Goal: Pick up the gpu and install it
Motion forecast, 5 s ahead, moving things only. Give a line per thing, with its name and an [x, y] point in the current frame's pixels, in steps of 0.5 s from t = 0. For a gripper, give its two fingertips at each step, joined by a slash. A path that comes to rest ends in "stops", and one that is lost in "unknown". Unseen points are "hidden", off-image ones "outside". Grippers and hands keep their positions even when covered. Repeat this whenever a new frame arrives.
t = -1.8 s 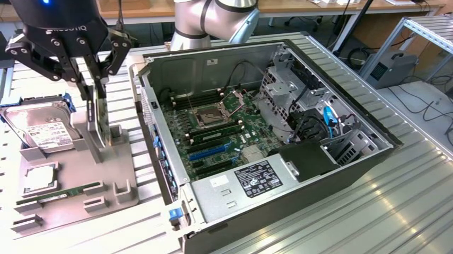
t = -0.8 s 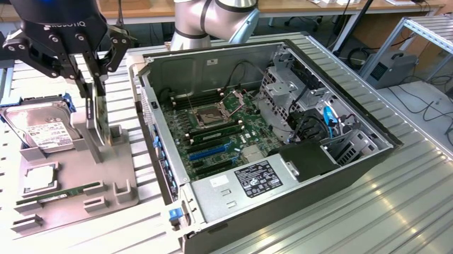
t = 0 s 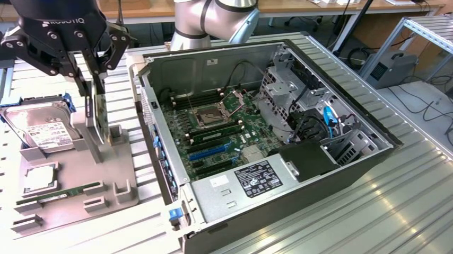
graphics card: [96, 110] [96, 109] [96, 109] [95, 108] [95, 107] [95, 107] [94, 106] [94, 105] [93, 104] stops
gripper: [100, 90]/[88, 92] [100, 90]/[87, 92] [100, 89]/[87, 91] [99, 89]/[87, 90] [99, 88]/[87, 90] [99, 88]/[86, 89] [99, 86]/[86, 88] [98, 85]/[86, 87] [98, 84]/[85, 86] stops

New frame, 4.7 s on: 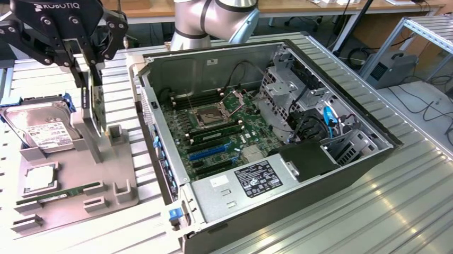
gripper: [97, 82]/[84, 83] [97, 80]/[83, 82] [96, 79]/[83, 80] [96, 77]/[82, 79] [95, 76]/[82, 77] [95, 74]/[81, 76] [95, 74]/[81, 76] [95, 74]/[82, 76] [96, 74]/[82, 76] [99, 74]/[85, 75] [101, 74]/[88, 75]

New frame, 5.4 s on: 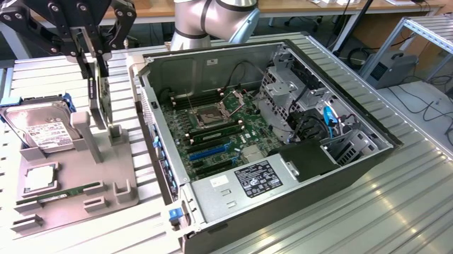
graphics card: [99, 94] [102, 93] [103, 93] [105, 93] [106, 93] [108, 93] [109, 93] [110, 92] stops
gripper: [103, 73]/[90, 75] [105, 73]/[92, 74] [107, 73]/[94, 74] [109, 73]/[96, 74] [110, 72]/[97, 74] [111, 72]/[98, 74] [113, 72]/[100, 74] [114, 72]/[101, 73] stops

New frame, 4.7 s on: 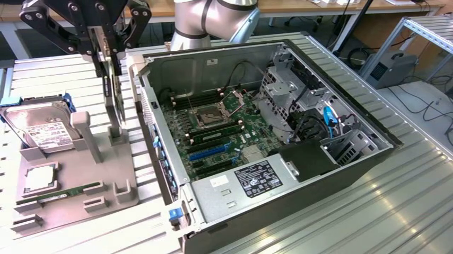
graphics card: [113, 92] [114, 92] [115, 91] [116, 91] [117, 91] [119, 91] [120, 91] [121, 91] stops
gripper: [117, 72]/[104, 73] [117, 72]/[105, 73] [118, 72]/[106, 73] [119, 72]/[107, 73] [120, 71]/[108, 73] [122, 71]/[109, 73] [123, 71]/[110, 73] [124, 71]/[111, 73] [125, 71]/[112, 72] stops

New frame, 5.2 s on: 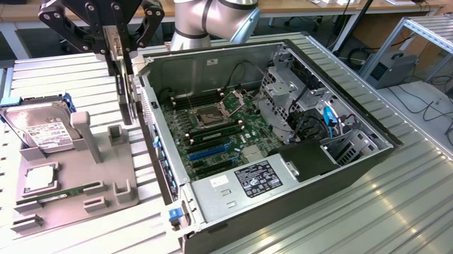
graphics card: [125, 90] [127, 90] [128, 90] [130, 90] [131, 89] [132, 89] [133, 89] [134, 89] stops
gripper: [128, 71]/[115, 72] [129, 71]/[117, 72] [130, 71]/[118, 72] [131, 71]/[119, 72] [133, 70]/[120, 72] [134, 70]/[122, 72] [135, 70]/[123, 72] [136, 70]/[124, 71] stops

